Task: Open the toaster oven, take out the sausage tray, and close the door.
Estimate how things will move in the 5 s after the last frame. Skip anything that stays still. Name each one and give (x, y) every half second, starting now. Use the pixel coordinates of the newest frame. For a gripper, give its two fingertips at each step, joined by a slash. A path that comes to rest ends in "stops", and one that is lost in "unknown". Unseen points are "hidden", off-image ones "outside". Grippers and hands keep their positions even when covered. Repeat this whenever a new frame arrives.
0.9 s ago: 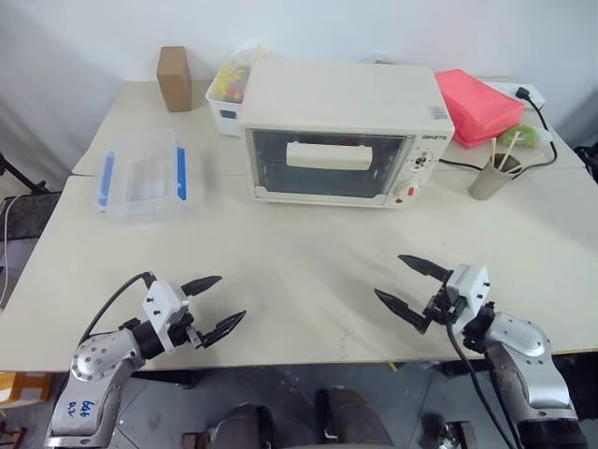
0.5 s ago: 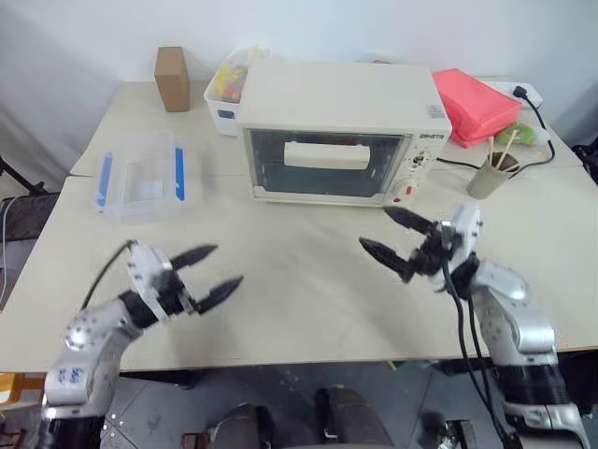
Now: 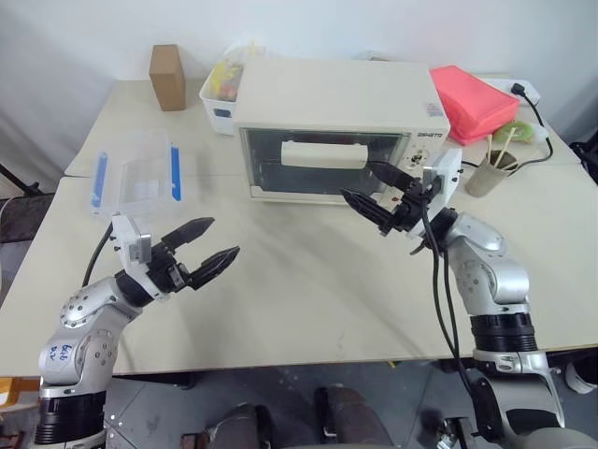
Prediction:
glass oven door with white handle: (322, 165) (315, 196) (313, 201) (315, 229) (311, 238) (305, 236) (302, 236) (300, 235) (293, 234) (296, 233) (301, 233)
metal baking tray: hidden (316, 142) (319, 144) (323, 145) (319, 145) (309, 143) (305, 143) (303, 142) (296, 161) (297, 181) (301, 199)
red sausage: hidden (305, 139) (308, 141) (314, 142) (311, 142) (301, 141) (297, 141) (295, 141) (291, 162) (302, 183) (318, 203)
red sausage: hidden (330, 144) (333, 146) (339, 147) (335, 147) (324, 146) (320, 146) (318, 145) (318, 167) (326, 187) (336, 206)
left gripper: (214, 219)/(240, 248) (207, 195)/(229, 211) (247, 161)/(249, 166) (268, 212)/(269, 216) (268, 238)/(271, 243) (244, 223)/(266, 247) (244, 208)/(271, 237) (247, 165)/(273, 192) (251, 155)/(271, 177) (252, 170)/(264, 190) (252, 188)/(255, 208)
right gripper: (366, 163)/(340, 190) (344, 213)/(325, 256) (341, 219)/(322, 267) (395, 251)/(371, 291) (404, 194)/(371, 232) (335, 169)/(328, 184) (315, 161)/(314, 169) (314, 160)/(313, 166) (313, 186)/(314, 192) (319, 207)/(320, 212) (327, 224)/(328, 229)

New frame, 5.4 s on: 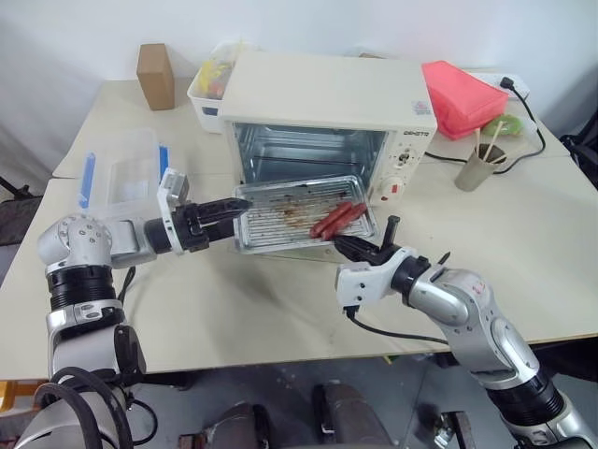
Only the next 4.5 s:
glass oven door with white handle: (305, 232) (305, 232) (306, 232) (306, 233) (304, 225) (316, 186) (329, 166) (341, 167) (343, 167) (327, 166)
metal baking tray: (305, 214) (297, 216) (282, 217) (219, 237) (172, 247) (166, 250) (226, 256) (304, 261) (328, 265) (318, 268)
red sausage: (331, 219) (324, 220) (311, 222) (254, 228) (209, 228) (207, 230) (263, 249) (337, 267) (361, 275) (349, 278)
red sausage: (344, 221) (339, 223) (323, 224) (265, 230) (222, 227) (221, 229) (275, 253) (344, 276) (364, 286) (352, 288)
left gripper: (252, 203)/(249, 223) (266, 216)/(262, 223) (253, 220)/(249, 225) (195, 246)/(193, 253) (158, 262)/(157, 270) (157, 267)/(156, 275) (206, 268)/(204, 275) (276, 263)/(273, 269) (303, 260)/(299, 265) (280, 260)/(273, 272)
right gripper: (333, 238)/(334, 243) (329, 239)/(329, 245) (346, 237)/(341, 263) (378, 259)/(377, 270) (375, 251)/(375, 255) (383, 207)/(380, 215) (412, 241)/(402, 275) (441, 280)/(423, 328) (452, 280)/(430, 326) (446, 277)/(424, 324)

